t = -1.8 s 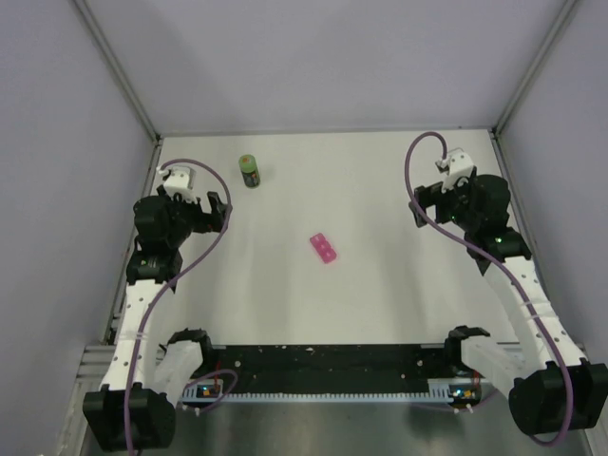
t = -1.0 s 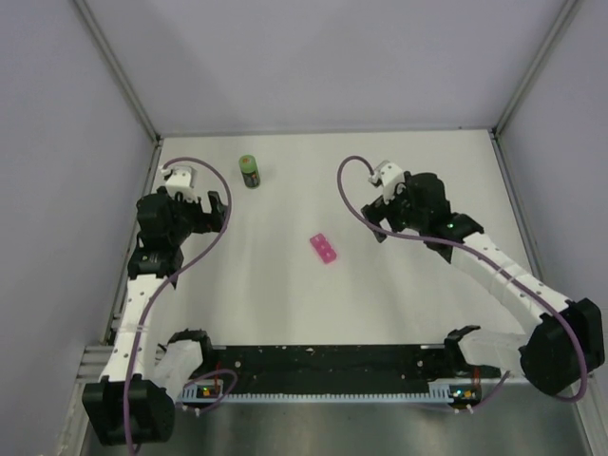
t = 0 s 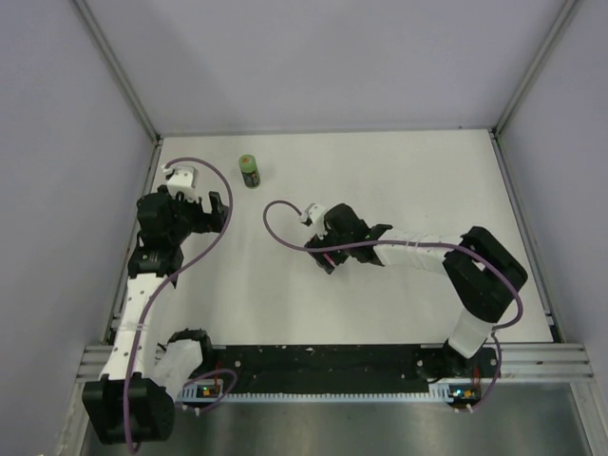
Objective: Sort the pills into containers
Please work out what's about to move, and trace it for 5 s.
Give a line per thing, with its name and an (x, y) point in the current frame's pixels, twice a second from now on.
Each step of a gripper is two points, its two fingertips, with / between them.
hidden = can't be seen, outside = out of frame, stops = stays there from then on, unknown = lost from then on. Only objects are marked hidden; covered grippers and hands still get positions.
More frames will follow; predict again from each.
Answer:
pink pill organizer: (323, 248) (323, 248) (321, 243) (317, 235) (318, 237) (321, 243) (321, 243) (321, 242) (323, 236) (322, 233) (320, 229)
robot's left gripper: (195, 203)/(228, 208) (195, 203)/(227, 207) (202, 202)/(233, 211) (257, 216)/(272, 240) (299, 215)/(304, 245) (309, 216)/(310, 245) (310, 224)/(311, 244) (312, 230)/(313, 243) (314, 223)/(316, 235) (316, 221)/(318, 232) (314, 215)/(321, 234)
robot's right gripper: (319, 263)/(334, 244) (323, 263)/(334, 249) (325, 256)/(334, 246) (327, 245)/(332, 233) (330, 255)/(332, 242) (330, 258)/(333, 245) (330, 255)/(332, 242) (332, 253)/(335, 240) (333, 248)/(336, 235) (334, 247)/(337, 234) (331, 242)/(335, 229)

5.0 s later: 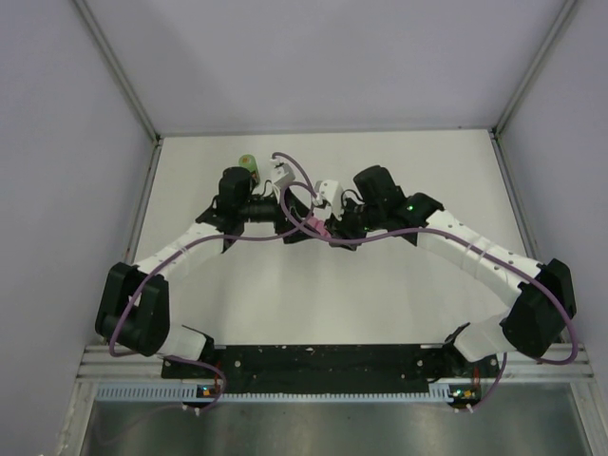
pink pill organizer: (320, 229) (321, 232) (320, 235) (320, 238) (319, 240) (319, 239) (319, 238) (323, 234) (337, 226) (351, 237) (349, 238)
robot's left gripper: (314, 215)/(321, 233) (308, 215)/(313, 244) (308, 212)/(313, 239) (305, 206)/(312, 229) (308, 202)/(316, 220) (305, 196)/(316, 212) (303, 200)/(315, 216) (296, 194)/(310, 212) (263, 177)/(281, 192) (251, 178)/(273, 193) (248, 179)/(270, 194)
robot's right gripper: (331, 242)/(335, 229) (331, 245)/(334, 232) (331, 249)/(334, 236) (331, 250)/(334, 237) (330, 252)/(333, 238) (330, 252)/(333, 239) (331, 252)/(334, 238) (334, 247)/(338, 234) (348, 239)/(354, 227) (361, 250)/(366, 240) (357, 252)/(363, 242)

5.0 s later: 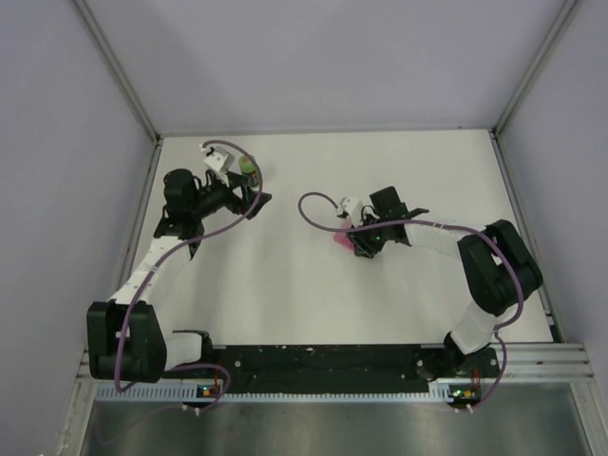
green pill bottle: (250, 171) (250, 171) (250, 171) (250, 171) (250, 171) (250, 171) (250, 171) (251, 171) (264, 174) (302, 183) (322, 189)
robot's left gripper: (248, 179)/(270, 194) (246, 180)/(269, 195) (241, 179)/(266, 191) (230, 163)/(257, 168) (232, 157)/(260, 161) (235, 166)/(261, 170) (237, 167)/(260, 170) (241, 165)/(256, 168) (253, 173)/(267, 177) (293, 167)/(303, 174) (314, 181)/(322, 189)
robot's right gripper: (357, 252)/(363, 242) (358, 251)/(365, 238) (358, 254)/(369, 237) (355, 240)/(369, 221) (354, 239)/(368, 220) (353, 239)/(368, 220) (353, 239)/(368, 221) (353, 240)/(367, 221) (352, 233)/(367, 212) (332, 209)/(346, 187) (323, 213)/(333, 192)

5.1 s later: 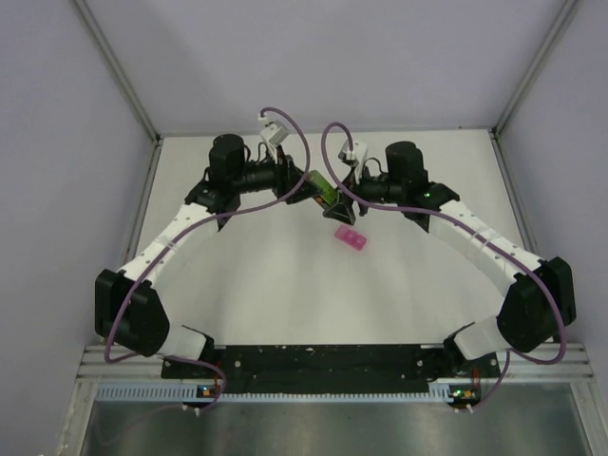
green pill bottle: (323, 190) (323, 190) (324, 197) (327, 214) (329, 221) (329, 214) (328, 207) (325, 215) (322, 222) (322, 221) (326, 203)
robot's left gripper: (314, 181)/(322, 189) (314, 181)/(322, 190) (309, 178)/(321, 200) (311, 186)/(314, 216) (314, 195)/(315, 221) (319, 201)/(320, 214) (315, 183)/(324, 186) (309, 181)/(329, 190) (309, 198)/(311, 233) (311, 210)/(311, 230) (314, 197)/(320, 210)
robot's right gripper: (323, 213)/(332, 193) (324, 212)/(330, 198) (329, 219)/(335, 204) (335, 240)/(337, 225) (335, 241)/(337, 226) (336, 237)/(340, 221) (334, 216)/(343, 200) (333, 212)/(344, 196) (330, 240)/(334, 223) (330, 246)/(333, 228) (333, 228)/(340, 210)

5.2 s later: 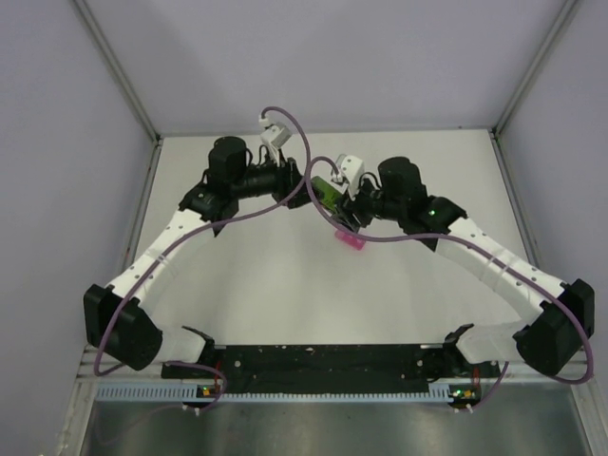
green pill bottle: (328, 196) (327, 190) (326, 188) (319, 218) (318, 223) (320, 216) (324, 203) (326, 193) (326, 197) (321, 221) (320, 223)
robot's left gripper: (313, 185)/(323, 192) (312, 179)/(326, 178) (295, 173)/(319, 187) (302, 195)/(305, 230) (307, 205)/(308, 230) (311, 202)/(313, 219) (311, 184)/(321, 186) (308, 185)/(324, 183) (301, 182)/(320, 195) (305, 194)/(307, 227) (309, 203)/(309, 229)
robot's right gripper: (333, 215)/(343, 199) (333, 206)/(345, 191) (332, 209)/(343, 193) (326, 241)/(330, 223) (326, 244)/(329, 226) (328, 235)/(334, 218) (332, 212)/(342, 197) (333, 211)/(345, 196) (333, 217)/(343, 201) (331, 242)/(335, 225) (329, 242)/(333, 225)

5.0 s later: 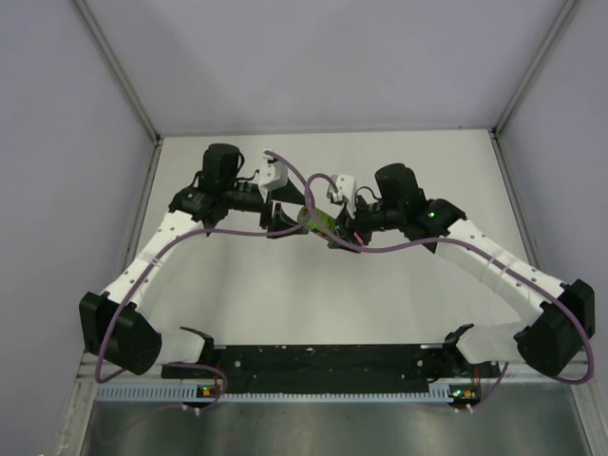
green pill bottle: (320, 223) (324, 214) (326, 193) (324, 190) (324, 190) (330, 187) (333, 191) (320, 214) (316, 223) (318, 218) (321, 201)
robot's left gripper: (309, 203)/(309, 230) (314, 201)/(316, 217) (311, 182)/(323, 183) (310, 180)/(324, 179) (309, 180)/(323, 178) (307, 185)/(326, 186) (307, 190)/(324, 207) (293, 187)/(296, 222) (307, 199)/(305, 234) (311, 200)/(312, 218) (306, 179)/(317, 186)
robot's right gripper: (329, 242)/(333, 225) (332, 236)/(338, 219) (334, 211)/(345, 196) (335, 207)/(347, 192) (335, 206)/(347, 192) (336, 207)/(348, 193) (339, 206)/(351, 192) (330, 235)/(334, 218) (326, 245)/(328, 229) (326, 240)/(329, 224) (331, 212)/(340, 197)

